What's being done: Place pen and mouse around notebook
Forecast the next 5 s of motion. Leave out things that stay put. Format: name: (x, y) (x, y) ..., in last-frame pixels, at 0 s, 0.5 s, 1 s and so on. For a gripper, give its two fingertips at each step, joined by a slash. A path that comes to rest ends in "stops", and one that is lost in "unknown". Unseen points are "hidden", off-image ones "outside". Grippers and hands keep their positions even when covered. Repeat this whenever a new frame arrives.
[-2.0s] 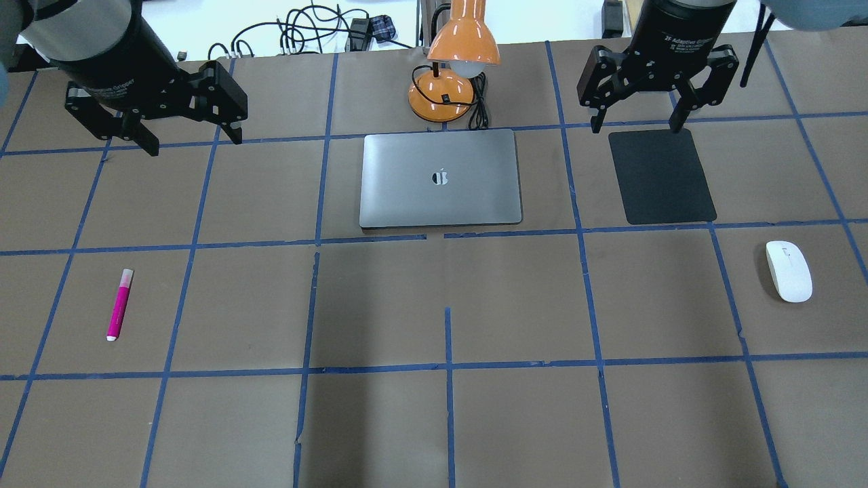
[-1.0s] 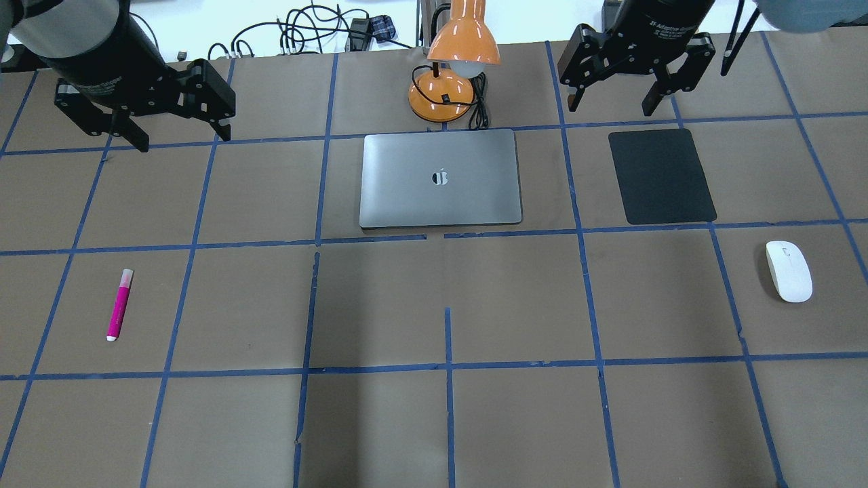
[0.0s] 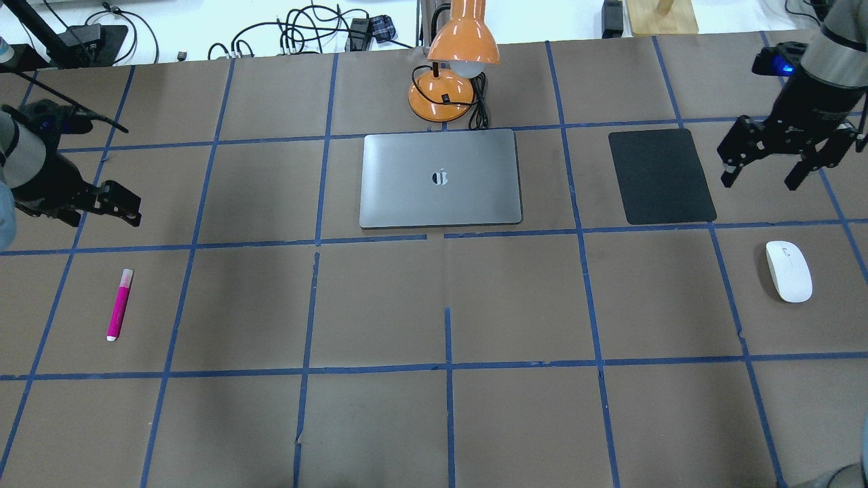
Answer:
pink pen with white cap: (119, 305) (119, 305) (119, 305) (120, 305) (124, 305) (136, 297) (176, 279) (269, 278) (359, 283) (415, 283) (441, 280)
white computer mouse: (788, 271) (788, 271) (788, 271) (788, 271) (788, 272) (790, 272) (793, 272) (756, 230) (704, 181) (676, 171) (668, 176)
robot's left gripper: (81, 222)/(137, 221) (100, 274)/(150, 276) (109, 290)/(155, 292) (111, 302)/(152, 303) (123, 303)/(142, 304) (126, 299)/(135, 297) (174, 282)/(183, 277) (277, 278)/(283, 271) (359, 292)/(363, 283) (419, 285)/(421, 276) (436, 286)/(438, 277)
robot's right gripper: (726, 185)/(786, 187) (793, 219)/(852, 213) (781, 239)/(836, 235) (762, 257)/(814, 254) (767, 268)/(821, 264) (764, 271)/(814, 267) (771, 274)/(807, 272) (759, 241)/(796, 239) (676, 173)/(708, 171) (658, 172)/(688, 169) (650, 165)/(697, 161)

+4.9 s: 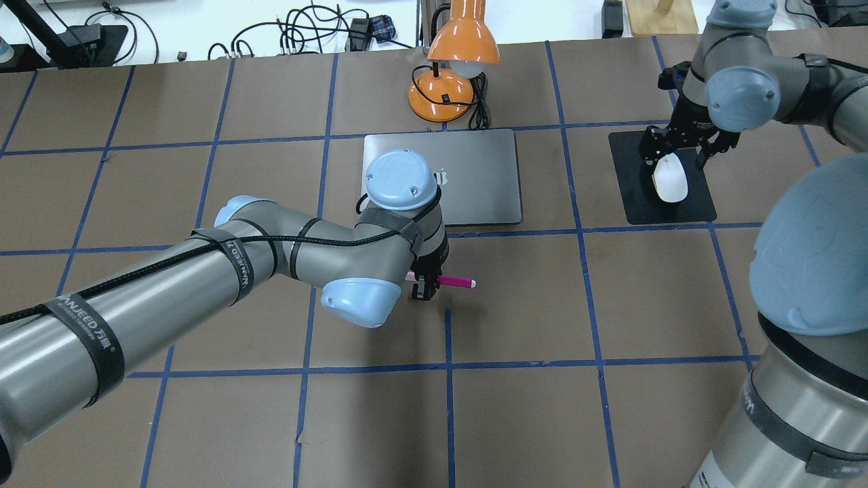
robot's left gripper: (434, 284)/(436, 276) (437, 291)/(443, 268) (397, 266)/(437, 232) (279, 215)/(343, 203) (194, 178)/(264, 177) (182, 176)/(253, 175) (180, 175)/(252, 173) (176, 169)/(248, 167) stops
robot's right gripper: (652, 170)/(696, 167) (629, 140)/(679, 131) (589, 137)/(648, 124) (591, 134)/(664, 125) (614, 156)/(691, 148) stops

